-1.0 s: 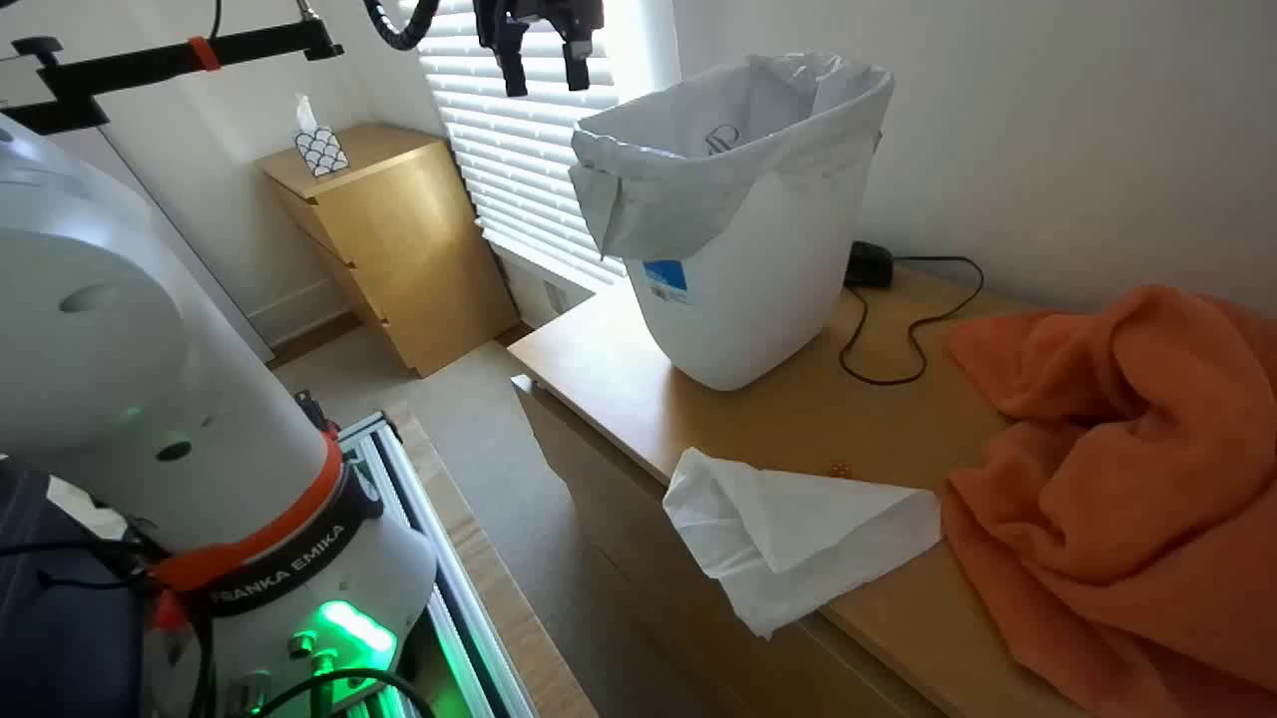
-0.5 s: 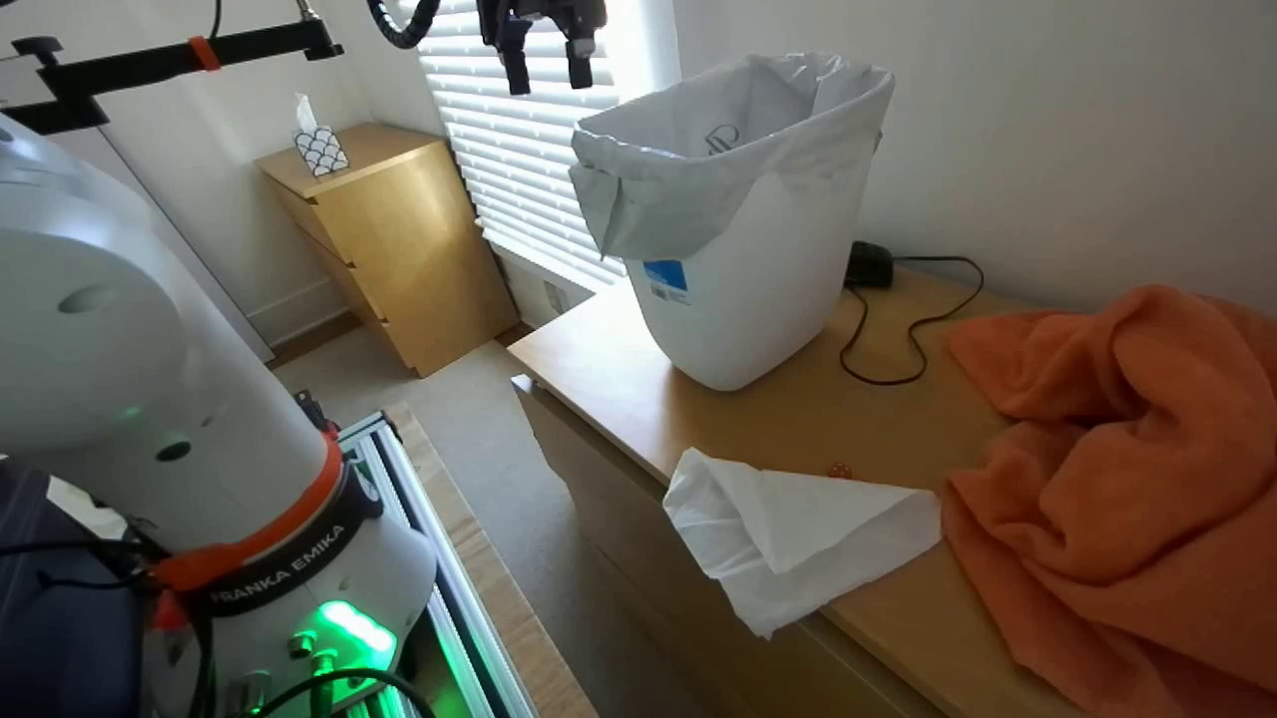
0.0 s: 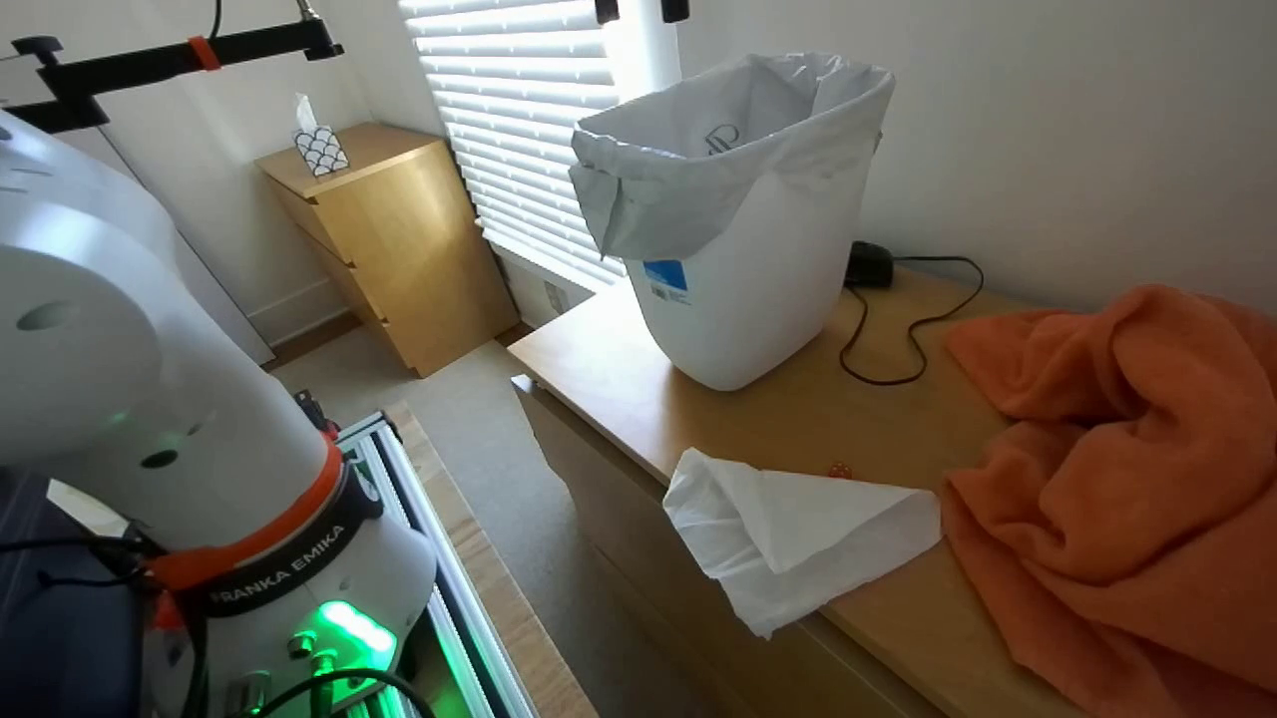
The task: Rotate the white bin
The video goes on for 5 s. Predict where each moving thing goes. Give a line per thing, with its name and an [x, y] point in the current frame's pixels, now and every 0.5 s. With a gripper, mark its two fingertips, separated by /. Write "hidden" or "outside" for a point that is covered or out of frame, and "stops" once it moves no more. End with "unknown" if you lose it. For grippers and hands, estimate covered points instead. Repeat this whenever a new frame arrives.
gripper: [681, 18]/[617, 22] [805, 12]/[723, 23] [835, 92]/[755, 90] [834, 136]/[765, 125] [795, 164]/[778, 155] [752, 157]/[752, 156] [714, 135]/[715, 134] [693, 136]/[694, 136] [694, 137]/[696, 137] [686, 137]/[688, 136] [665, 150]/[692, 145]

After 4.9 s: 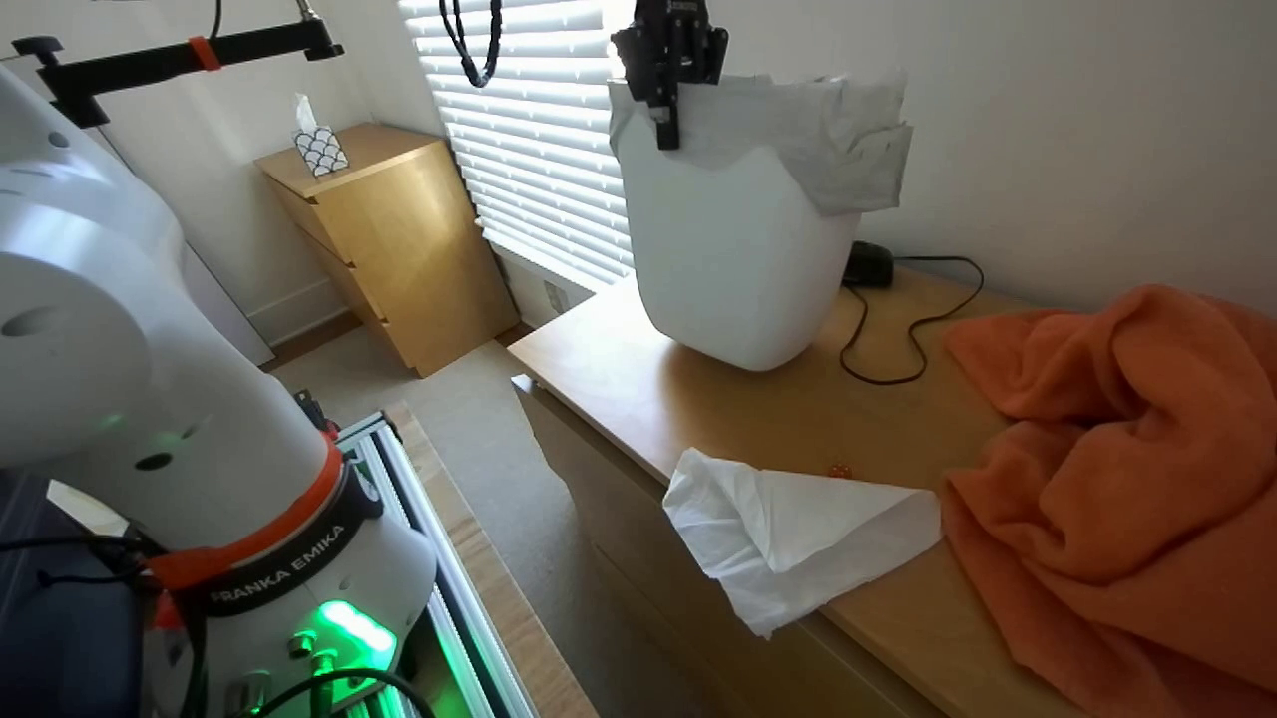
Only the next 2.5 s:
white bin with liner: [752, 211] [735, 214] [724, 215] stops
gripper: [672, 148]/[690, 145] [631, 142]/[683, 139] [609, 98]/[655, 103] [630, 38]/[638, 53] outside/[635, 2] outside

